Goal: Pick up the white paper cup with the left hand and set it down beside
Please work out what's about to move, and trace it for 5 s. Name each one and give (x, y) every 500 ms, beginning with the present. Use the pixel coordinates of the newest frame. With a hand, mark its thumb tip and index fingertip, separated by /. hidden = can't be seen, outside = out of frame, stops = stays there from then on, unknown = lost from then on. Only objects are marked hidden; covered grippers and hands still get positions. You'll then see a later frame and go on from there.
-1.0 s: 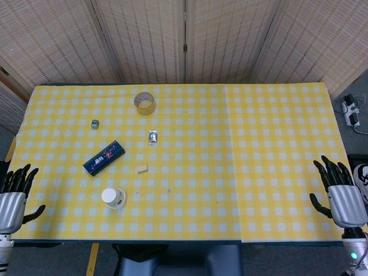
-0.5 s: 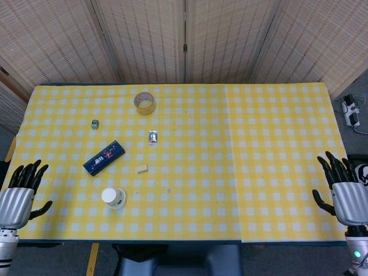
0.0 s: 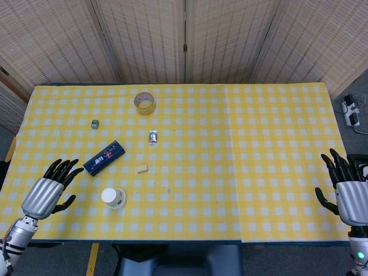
white paper cup: (114, 197) (114, 197) (114, 197) (114, 197) (114, 197) (114, 197) (114, 196) (108, 189) (93, 189) (92, 194) (96, 197)
left robot hand: (75, 196)/(83, 169) (94, 204)/(110, 178) (102, 205)/(119, 183) (103, 205)/(118, 185) (103, 204)/(117, 185) (105, 203)/(117, 186) (105, 201)/(116, 186) (97, 196)/(108, 179) (84, 196)/(93, 179) (83, 200)/(92, 183) (87, 203)/(96, 186)

